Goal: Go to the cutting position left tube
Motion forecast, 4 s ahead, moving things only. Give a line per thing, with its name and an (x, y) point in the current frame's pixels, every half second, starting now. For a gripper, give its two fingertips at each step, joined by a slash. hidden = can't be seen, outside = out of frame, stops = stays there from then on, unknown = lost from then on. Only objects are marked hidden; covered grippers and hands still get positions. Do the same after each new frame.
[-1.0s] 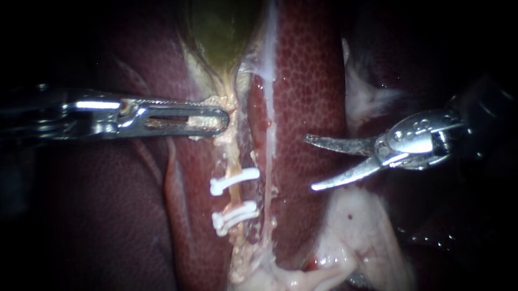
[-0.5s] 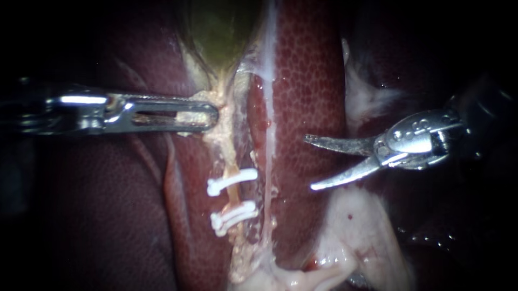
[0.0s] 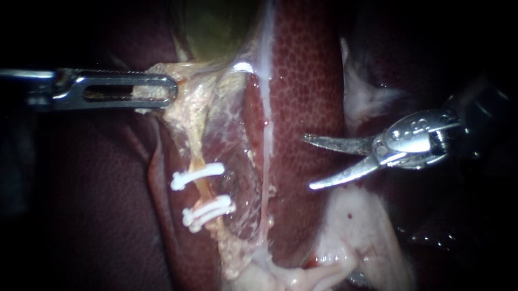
right gripper: (304, 138)/(310, 187) (285, 145)/(291, 193) (232, 169)/(228, 209) (206, 184)/(201, 222) (201, 187)/(192, 224) (178, 186)/(174, 224) (160, 186)/(157, 221) stops

